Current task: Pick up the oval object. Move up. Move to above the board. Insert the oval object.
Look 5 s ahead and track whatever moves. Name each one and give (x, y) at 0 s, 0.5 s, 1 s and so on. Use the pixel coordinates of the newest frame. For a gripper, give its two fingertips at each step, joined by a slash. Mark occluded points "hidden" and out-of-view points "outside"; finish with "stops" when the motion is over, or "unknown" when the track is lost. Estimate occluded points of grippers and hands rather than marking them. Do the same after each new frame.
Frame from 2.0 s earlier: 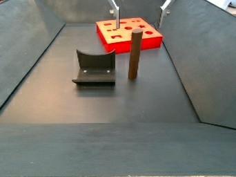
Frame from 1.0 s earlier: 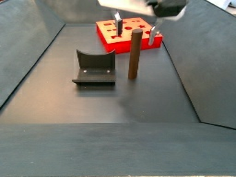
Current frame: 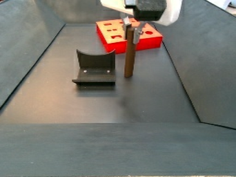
brown oval peg: (130, 52) (129, 51) (128, 44) (129, 33) (130, 24) (132, 14) (132, 7) hidden hidden hidden hidden
gripper: (126, 38)/(137, 43) (124, 36)/(135, 40) (123, 35)/(134, 39) (124, 17)/(136, 21) outside/(141, 0) outside outside outside outside outside outside

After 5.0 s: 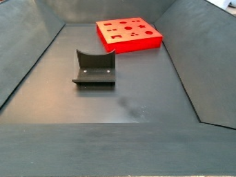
brown oval peg: hidden (126, 3) (124, 7) (125, 10) (126, 11) (124, 11) (123, 11) (123, 11) (123, 11) (123, 13) (122, 15)
gripper: outside outside outside outside outside outside outside outside outside outside (119, 6)/(123, 8)

